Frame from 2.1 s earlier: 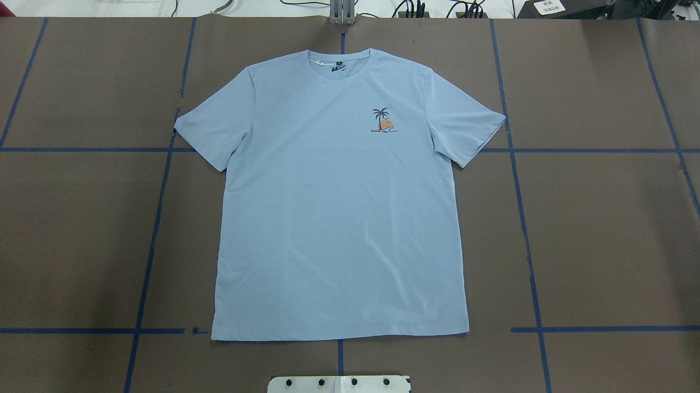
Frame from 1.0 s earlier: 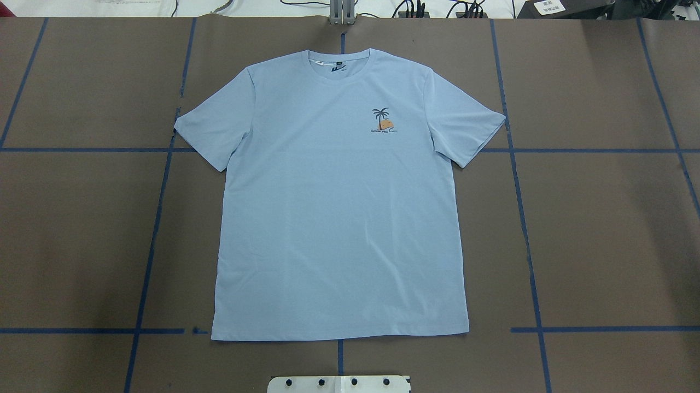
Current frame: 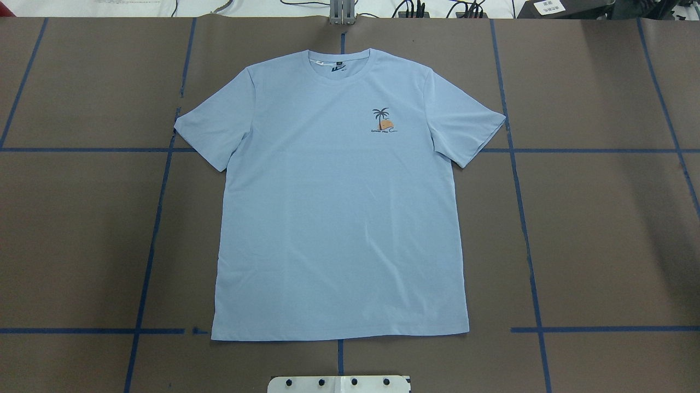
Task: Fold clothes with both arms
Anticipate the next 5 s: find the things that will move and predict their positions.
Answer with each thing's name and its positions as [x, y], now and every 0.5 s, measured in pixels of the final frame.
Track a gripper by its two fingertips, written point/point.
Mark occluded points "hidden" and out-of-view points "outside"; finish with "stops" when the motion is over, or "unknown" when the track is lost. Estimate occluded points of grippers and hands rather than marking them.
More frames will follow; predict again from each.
robot's right gripper: outside [637, 74]/[675, 72] [518, 76]/[553, 77] [484, 100]/[516, 100] [483, 112]/[511, 111] [492, 113]/[497, 113] [479, 102]/[480, 102] [430, 95]/[431, 95] [401, 105]/[402, 105] [382, 108]/[397, 109] [380, 78]/[419, 81]

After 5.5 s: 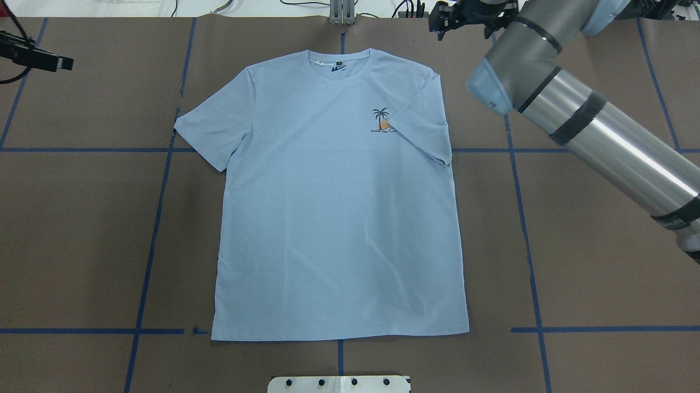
robot's left gripper: [42, 48]/[76, 64] [114, 70]/[149, 80] [164, 106]/[183, 107] [169, 115]/[186, 115] [176, 120]/[190, 120] [181, 124]/[191, 125] [194, 117]/[194, 117] [237, 113]/[237, 113] [277, 124]/[278, 124] [282, 123]/[285, 123] [265, 120]/[300, 122]
robot's right gripper: [448, 35]/[490, 33] [551, 26]/[594, 19] [603, 39]/[645, 30] [606, 40]/[648, 32] [607, 40]/[649, 32] [607, 40]/[649, 32] [607, 41]/[649, 32] [607, 41]/[649, 32] [607, 41]/[649, 33] [606, 42]/[648, 34] [580, 64]/[621, 61]

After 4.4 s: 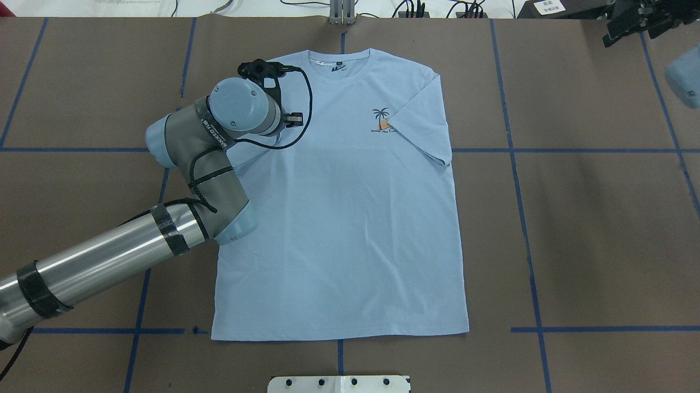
robot's left gripper: [282, 124]/[283, 124] [272, 119]/[299, 120] [250, 135]/[289, 138] [226, 184]/[265, 187] [206, 254]/[247, 255] [205, 313]/[239, 310] [208, 333]/[233, 329] [212, 334]/[232, 331] [217, 333]/[229, 332] [226, 332]/[227, 332] [231, 333]/[232, 333]
robot's right gripper: [606, 42]/[648, 34] [591, 53]/[633, 49] [537, 125]/[578, 129] [489, 225]/[529, 237] [460, 290]/[493, 304] [463, 297]/[493, 311] [463, 296]/[495, 311] [463, 296]/[496, 311] [463, 298]/[496, 312] [460, 309]/[487, 323] [463, 321]/[486, 334]

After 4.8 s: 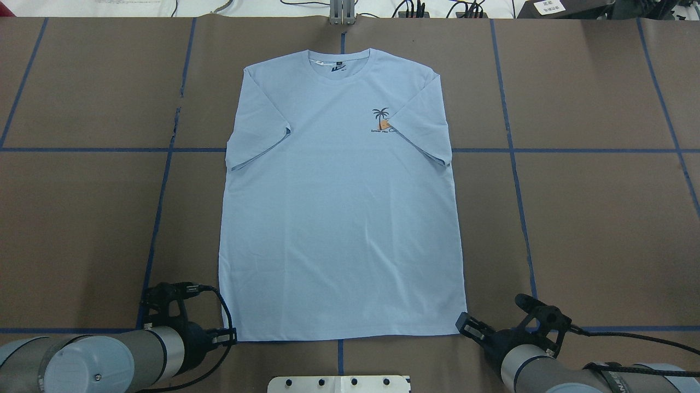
light blue T-shirt: [341, 201] [341, 201] [341, 201] [341, 201] [343, 202] [339, 198] [334, 193] [331, 187] [330, 180] stops
robot's left gripper: [230, 333]/[230, 332] [231, 333]/[232, 333] [231, 333]/[232, 333] [231, 333]/[232, 333] [238, 333]/[239, 333] [207, 360]/[208, 360] [201, 273]/[201, 273] [194, 159]/[194, 159] [215, 116]/[216, 116] [222, 109]/[222, 109] [223, 113]/[223, 113]
robot's right gripper: [463, 317]/[487, 330] [459, 326]/[481, 338] [455, 327]/[476, 337] [463, 326]/[469, 328] [472, 315]/[473, 315] [495, 329]/[495, 329] [470, 256]/[471, 256] [464, 144]/[464, 144] [451, 102]/[451, 103] [435, 98]/[435, 98] [435, 105]/[435, 106]

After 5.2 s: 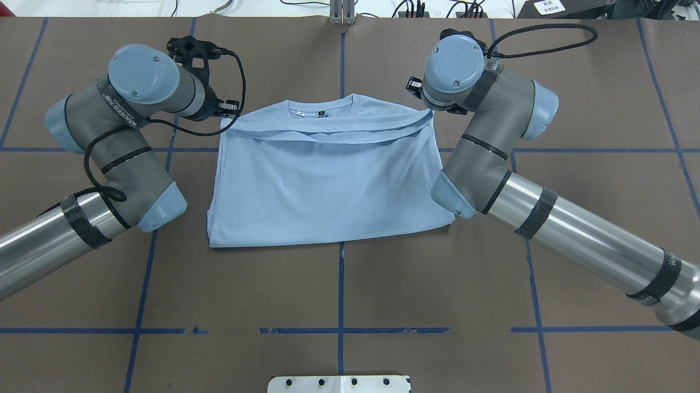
light blue T-shirt: [329, 175] [329, 175] [329, 175] [329, 175] [329, 175] [329, 175] [319, 167] [298, 152] [278, 137] [272, 133] [267, 129]
robot's left gripper: [219, 113]/[224, 114] [186, 140]/[224, 146] [185, 203]/[224, 206] [203, 229]/[224, 230] [212, 243]/[230, 243] [221, 246]/[222, 246] [202, 214]/[202, 214] [166, 142]/[166, 142] [171, 70]/[171, 70] [156, 54]/[158, 55] [146, 54]/[176, 66]
robot's right gripper: [430, 102]/[438, 106] [418, 93]/[451, 103] [416, 92]/[454, 104] [416, 93]/[454, 104] [419, 95]/[457, 106] [420, 95]/[458, 106] [420, 94]/[458, 106] [420, 94]/[458, 106] [421, 91]/[460, 103] [420, 92]/[459, 105] [386, 95]/[422, 111]

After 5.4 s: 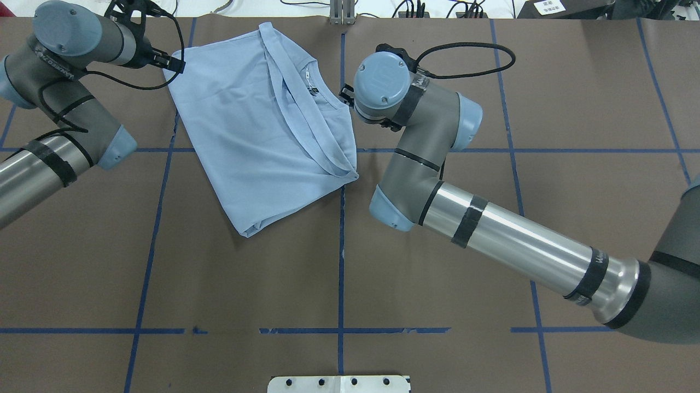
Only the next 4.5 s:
light blue T-shirt: [262, 126] [262, 126] [262, 126] [272, 133] [291, 147] [319, 171] [345, 197] stops
robot's right gripper: [356, 107]/[384, 123] [341, 131]/[365, 143] [339, 137]/[359, 147] [342, 143]/[351, 147] [360, 150]/[360, 150] [399, 215]/[399, 215] [417, 257]/[423, 259] [389, 256]/[428, 258] [387, 287]/[429, 275] [392, 294]/[419, 285]

